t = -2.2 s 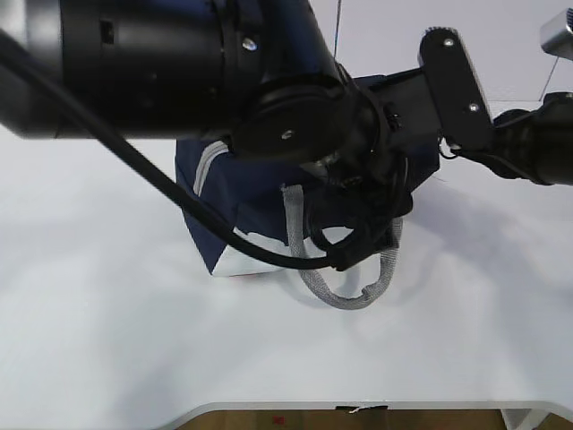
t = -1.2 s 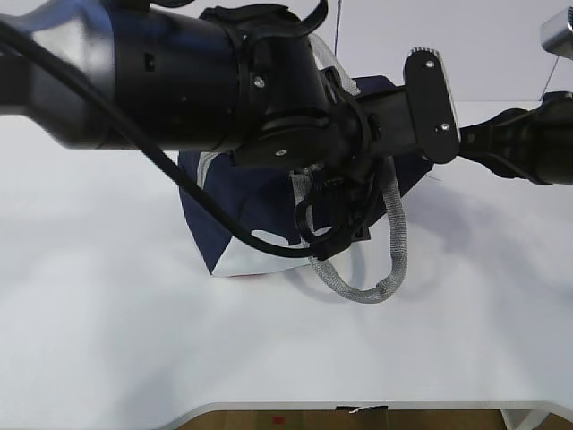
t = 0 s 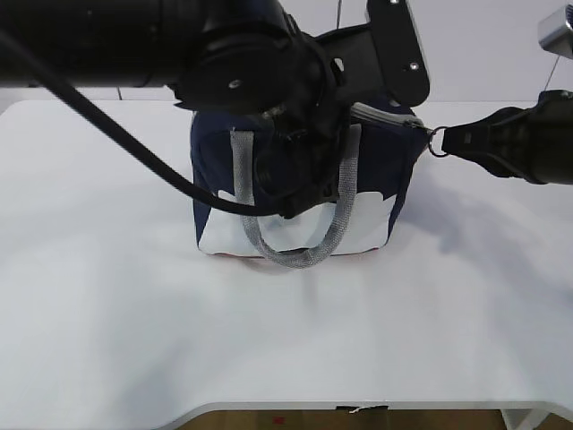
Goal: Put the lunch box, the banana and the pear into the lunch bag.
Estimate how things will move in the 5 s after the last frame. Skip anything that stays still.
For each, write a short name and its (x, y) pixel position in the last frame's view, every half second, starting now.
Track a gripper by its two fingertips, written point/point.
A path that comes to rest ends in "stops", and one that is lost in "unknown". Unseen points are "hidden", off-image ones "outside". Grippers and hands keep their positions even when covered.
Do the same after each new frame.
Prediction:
navy and white lunch bag: (302, 168) (302, 171) (304, 172) (304, 172) (303, 173) (303, 172) (301, 170) (301, 169) (301, 170) (300, 176) (300, 182)
robot's left gripper: (325, 122)/(325, 124) (315, 114)/(316, 116) (315, 114)/(315, 117) (314, 110)/(315, 112) (313, 95)/(314, 97) (314, 86)/(315, 88) (313, 82)/(314, 84) (310, 79)/(311, 81) (310, 78)/(312, 82) (293, 29)/(305, 59) (272, 1)/(292, 29)
robot's right gripper: (454, 141)/(455, 141) (462, 146)/(462, 146) (476, 150)/(477, 150) (477, 170)/(477, 170) (475, 183)/(475, 183) (473, 189)/(474, 189) (472, 194)/(473, 194) (470, 209)/(470, 209) (464, 210)/(468, 210) (461, 215)/(485, 215) (463, 199)/(493, 200)

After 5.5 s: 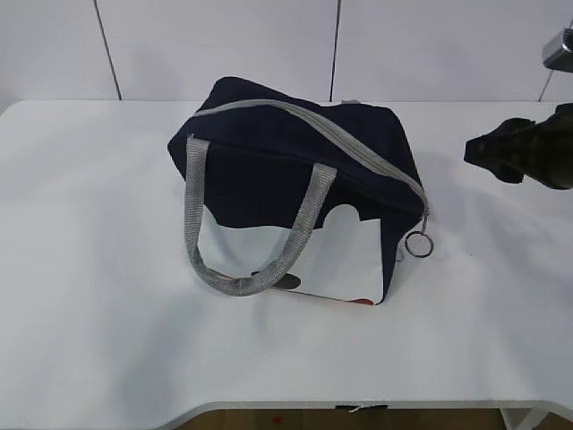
robot's right gripper: (471, 151)/(502, 153) (472, 116)/(503, 120) (537, 30)/(571, 35) outside outside stops

